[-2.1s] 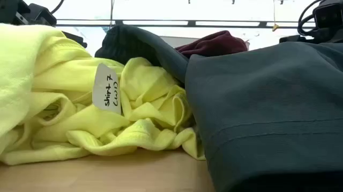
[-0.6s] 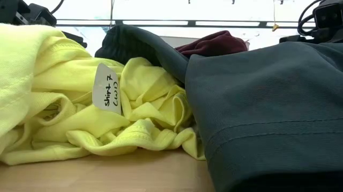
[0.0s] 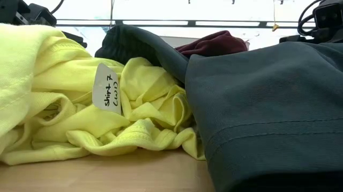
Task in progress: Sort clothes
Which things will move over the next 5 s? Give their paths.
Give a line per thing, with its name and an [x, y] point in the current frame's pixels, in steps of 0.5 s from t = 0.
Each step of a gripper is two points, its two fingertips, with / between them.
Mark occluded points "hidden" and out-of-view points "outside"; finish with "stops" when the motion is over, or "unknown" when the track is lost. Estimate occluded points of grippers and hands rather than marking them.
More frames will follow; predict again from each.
robot's right gripper: [303, 56]/[275, 56] [303, 56]/[275, 56] [303, 56]/[275, 56] [303, 56]/[276, 56] [303, 56]/[275, 56] [303, 50]/[277, 61] [298, 43]/[279, 64] [289, 36]/[274, 53] [281, 8]/[271, 22] [257, 13]/[246, 22] [210, 34]/[203, 41]

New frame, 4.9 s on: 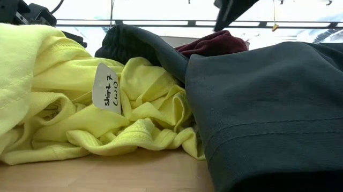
maroon garment: [212, 48] [214, 48] [207, 55] hidden hidden [169, 9] [169, 11] hidden hidden hidden hidden
robot's left gripper: [86, 46]/[83, 41] [87, 46]/[83, 41] [87, 46]/[83, 41] [87, 46]/[83, 41] [87, 46]/[83, 41] [87, 46]/[83, 41] [87, 46]/[83, 41] [87, 46]/[83, 41] [87, 46]/[83, 41] [87, 42]/[83, 37] [87, 29]/[84, 24]
robot's right gripper: [223, 26]/[213, 34] [193, 69]/[188, 74] [199, 51]/[199, 51] outside outside outside outside [192, 33]/[194, 37] [209, 26]/[211, 31] [237, 10]/[239, 19] [261, 21]/[264, 30]

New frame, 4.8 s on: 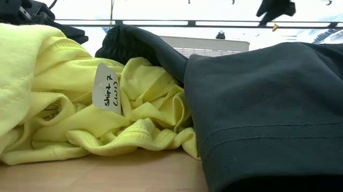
pink cloth: hidden hidden hidden hidden hidden hidden [180, 8] [189, 19] hidden hidden hidden
robot's left gripper: [88, 39]/[85, 34] [84, 20]/[82, 15] [90, 12]/[86, 7] [81, 6]/outside [66, 5]/outside [57, 23]/[51, 16] [71, 25]/[68, 19] [80, 31]/[75, 21] [78, 52]/[80, 46] [78, 81]/[83, 80] [81, 79]/[81, 78]
robot's right gripper: [259, 17]/[262, 25] [258, 29]/[261, 39] [256, 34]/[257, 44] [235, 60]/[232, 63] [220, 80]/[220, 80] outside outside [189, 3]/[190, 4] [184, 12]/[188, 16] [202, 11]/[207, 19] outside/[227, 6]

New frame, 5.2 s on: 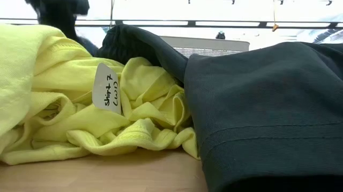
blue plaid garment: [84, 52] [80, 29] [99, 23] [110, 30] [120, 36] [126, 39] [126, 39] [128, 39] [124, 30] [140, 25] [173, 23]
robot's left gripper: [81, 51]/[81, 51] outside outside outside [165, 20]/[169, 16] outside [81, 27]/[81, 22] [78, 66]/[78, 66] [93, 33]/[93, 33] outside outside
robot's right gripper: outside [252, 31]/[258, 33] [227, 80]/[232, 88] [221, 77]/[225, 87] [223, 78]/[225, 88] [228, 81]/[229, 91] stops

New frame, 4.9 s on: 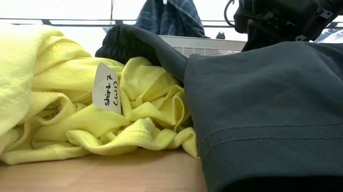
blue plaid garment: [170, 21] [182, 28] hidden hidden hidden hidden hidden hidden hidden hidden hidden
black garment: hidden hidden hidden hidden hidden hidden hidden hidden hidden [116, 29] [157, 22]
robot's left gripper: outside [162, 35]/[164, 33] [145, 35]/[148, 32] [99, 32]/[103, 30] [70, 72]/[77, 73] [66, 91]/[74, 92] [71, 103]/[73, 103] [75, 73]/[75, 73] [98, 14]/[98, 14] outside outside
robot's right gripper: [226, 80]/[229, 90] [227, 80]/[229, 90] [227, 80]/[230, 91] [228, 80]/[230, 91] [225, 77]/[228, 88] [226, 75]/[228, 88] [225, 73]/[227, 86] [223, 71]/[226, 85] [222, 69]/[224, 83] stops

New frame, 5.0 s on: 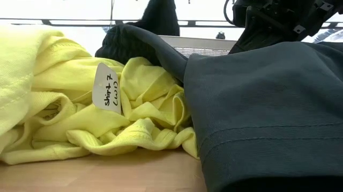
black garment: [157, 22] [176, 31] hidden hidden hidden hidden hidden hidden hidden hidden hidden
robot's left gripper: outside [172, 17]/[174, 14] [160, 26]/[163, 21] [129, 18]/[132, 13] [89, 56]/[95, 55] [94, 95]/[100, 94] [96, 114]/[102, 114] [93, 120]/[93, 120] [89, 98]/[89, 98] [99, 34]/[99, 34] [138, 15]/[139, 15]
robot's right gripper: [222, 69]/[224, 83] [222, 69]/[224, 83] [222, 69]/[224, 83] [224, 70]/[225, 84] [223, 69]/[225, 83] [223, 70]/[225, 84] [223, 71]/[225, 84] [223, 71]/[225, 84] [220, 66]/[223, 81] [219, 64]/[222, 80] [219, 61]/[221, 78]

